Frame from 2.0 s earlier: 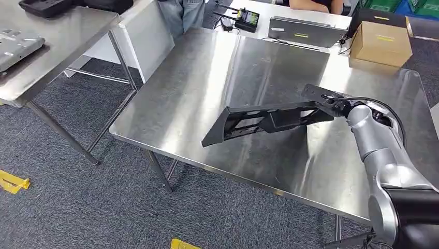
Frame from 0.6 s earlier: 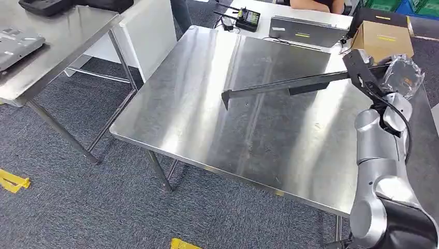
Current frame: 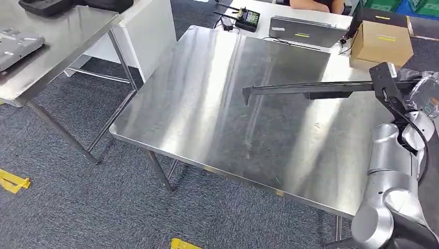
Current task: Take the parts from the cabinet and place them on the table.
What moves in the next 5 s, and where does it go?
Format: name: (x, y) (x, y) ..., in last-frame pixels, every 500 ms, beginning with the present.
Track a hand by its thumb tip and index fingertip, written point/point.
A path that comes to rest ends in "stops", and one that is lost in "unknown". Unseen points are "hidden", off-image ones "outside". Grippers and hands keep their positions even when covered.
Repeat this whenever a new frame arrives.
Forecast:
black plastic panel: (329, 89) (332, 102) (322, 118) (312, 80) (301, 74) (280, 96) (303, 61) (315, 52) (318, 55) (317, 63) (304, 91)
right robot hand: (398, 76)/(414, 81) (394, 89)/(412, 95) (380, 115)/(391, 114) (379, 77)/(391, 76) (366, 51)/(384, 34) (347, 46)/(359, 21) (358, 66)/(367, 58) (369, 71)/(378, 67) (374, 74)/(383, 69) (374, 79)/(383, 75) (361, 94)/(371, 89)

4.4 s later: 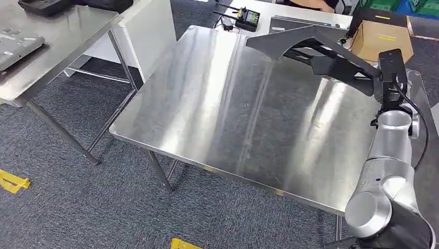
black plastic panel: (320, 58) (306, 85) (293, 113) (289, 114) (289, 105) (286, 86) (268, 125) (281, 116) (299, 103) (312, 112) (320, 114)
right robot hand: (377, 76)/(385, 72) (364, 91)/(373, 86) (351, 106)/(361, 101) (348, 100)/(361, 91) (349, 92)/(362, 85) (345, 71)/(359, 65) (320, 100)/(333, 89) (332, 98)/(351, 94) (347, 93)/(371, 96) (355, 88)/(385, 88) (363, 67)/(411, 65)

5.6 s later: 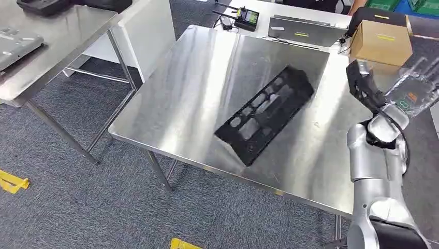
black plastic panel: (265, 114) (262, 117) (262, 117) (263, 117) (266, 118) (257, 109) (245, 98) (233, 87) (231, 75) (241, 69) (272, 72)
right robot hand: (362, 65)/(423, 58) (341, 81)/(382, 76) (340, 91)/(378, 81) (347, 134)/(381, 102) (404, 197)/(429, 186) (418, 207)/(438, 198) (422, 203)/(438, 192) (425, 199)/(438, 186) (419, 191)/(438, 171) (396, 178)/(430, 151) (368, 167)/(401, 132)

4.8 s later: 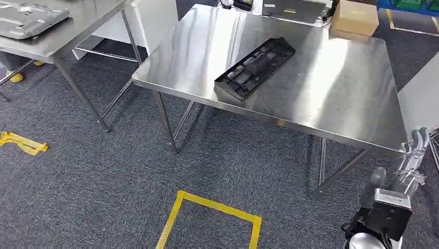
black plastic panel: (254, 68) (298, 78) (341, 88) (381, 105) (417, 135) hidden hidden hidden hidden hidden hidden
right robot hand: (380, 169)/(416, 131) (351, 165)/(379, 133) (321, 162)/(342, 135) (304, 160)/(320, 138) (305, 161)/(320, 142) (311, 162)/(326, 146) (320, 167)/(336, 153) (320, 169)/(336, 159) (316, 167)/(330, 160) (316, 166)/(330, 160) (312, 164)/(327, 158)

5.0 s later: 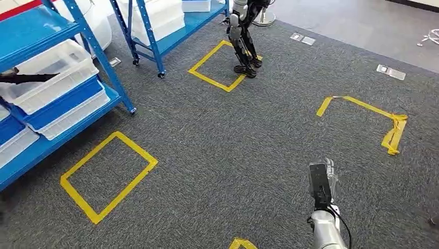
right robot hand: (312, 164)/(327, 158) (312, 168)/(327, 162) (312, 173)/(327, 167) (318, 180)/(331, 174) (318, 189)/(333, 186) (320, 213)/(334, 212) (312, 238)/(327, 239) outside outside outside outside
human hand on the left: outside outside outside outside outside (22, 156)/(15, 168) (27, 156)/(19, 169) (36, 153)/(28, 165) outside outside outside

